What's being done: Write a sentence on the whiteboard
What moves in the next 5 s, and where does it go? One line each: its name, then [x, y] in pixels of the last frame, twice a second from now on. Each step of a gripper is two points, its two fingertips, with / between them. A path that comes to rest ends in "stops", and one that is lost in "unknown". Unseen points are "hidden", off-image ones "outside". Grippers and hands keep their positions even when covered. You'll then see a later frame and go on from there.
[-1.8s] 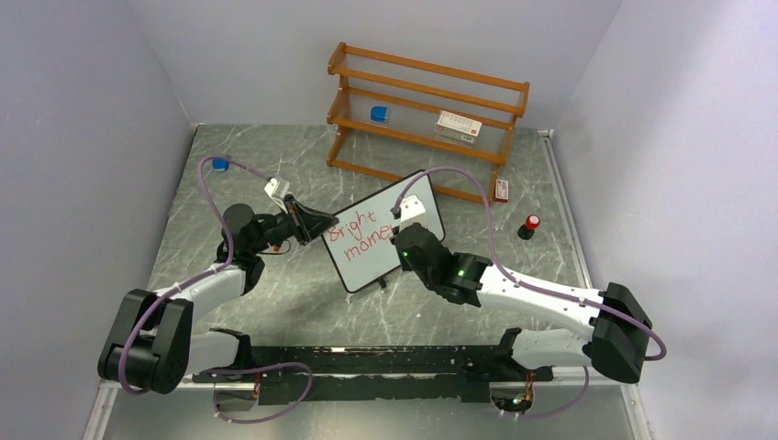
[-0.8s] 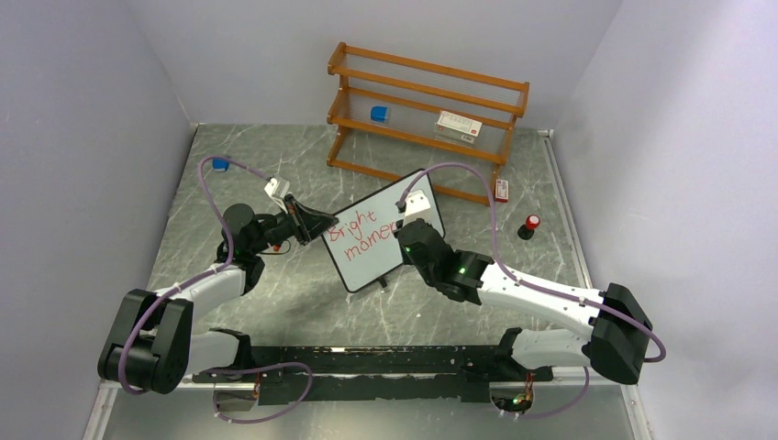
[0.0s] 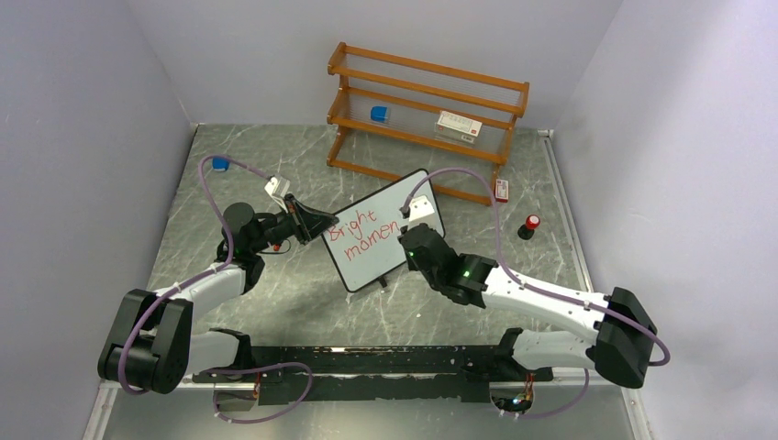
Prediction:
white marker with red tip: [411, 236] [414, 230] [412, 229] [415, 227] [414, 225] [413, 226] [413, 228] [414, 229] [420, 225] stops
robot's right gripper: [408, 242]/[412, 241] [408, 234]/[411, 233] [408, 235]/[411, 234] [411, 232]/[414, 231] [408, 229]/[411, 228] [408, 232]/[411, 231] [409, 236]/[412, 235] [411, 240]/[415, 239] [416, 234]/[419, 233] [418, 226]/[421, 226] [417, 228]/[420, 227]

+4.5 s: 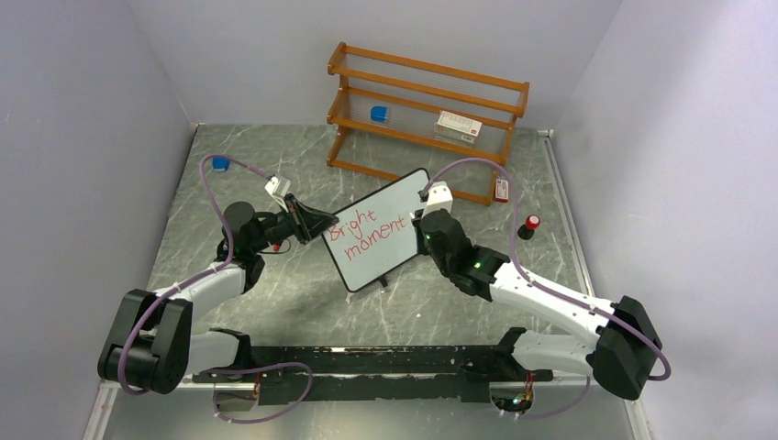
white marker with red tip: [424, 221] [423, 222] [421, 222] [421, 223] [423, 226] [422, 227] [424, 230] [420, 241] [399, 269] [391, 275] [385, 276]
robot's right gripper: [418, 226]/[421, 226] [416, 228]/[420, 227] [414, 228]/[418, 228] [415, 231]/[418, 230] [420, 235]/[423, 234] [418, 238]/[421, 237] [419, 236]/[422, 236] [417, 244]/[420, 243] [397, 271]/[400, 269] [390, 277]/[393, 276] [386, 275]/[389, 273]

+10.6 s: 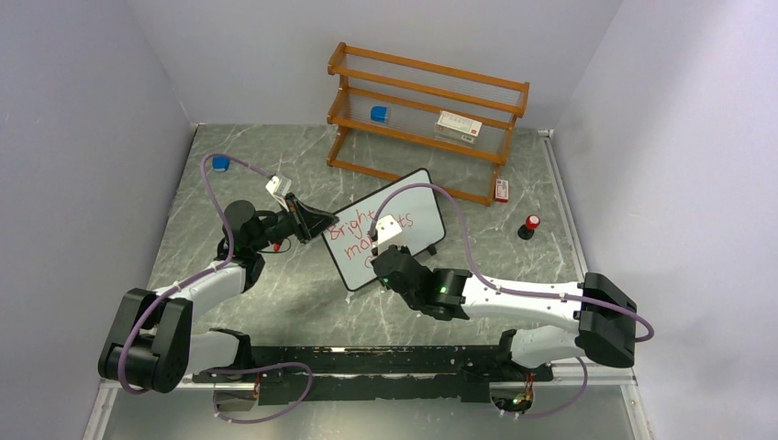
white marker with red tip: [381, 259] [383, 265] [383, 267] [384, 265] [386, 262] [388, 263] [392, 264] [396, 262] [398, 258] stops
robot's right gripper: [383, 258]/[386, 257] [388, 269]/[391, 267] [390, 273]/[392, 272] [388, 268]/[391, 266] [389, 263]/[392, 262] [393, 265]/[396, 263] [396, 271]/[399, 269] [400, 262]/[403, 261] [396, 263]/[399, 262] [400, 261]/[403, 259] [401, 257]/[404, 255]

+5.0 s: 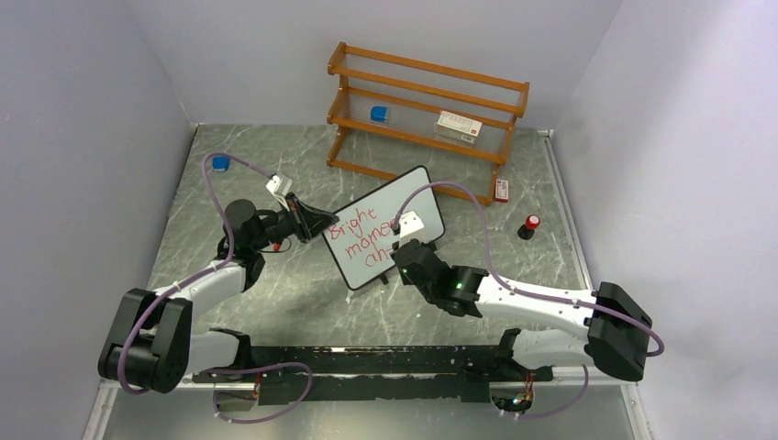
robot's left gripper: [337, 218]/[338, 218] [337, 218]/[338, 218] [337, 217]/[338, 218] [337, 217]/[337, 218] [337, 217]/[338, 218] [337, 217]/[337, 218] [337, 217]/[337, 218] [335, 217]/[338, 219] [323, 214]/[334, 220] [332, 244]/[340, 247] [335, 244]/[337, 245]

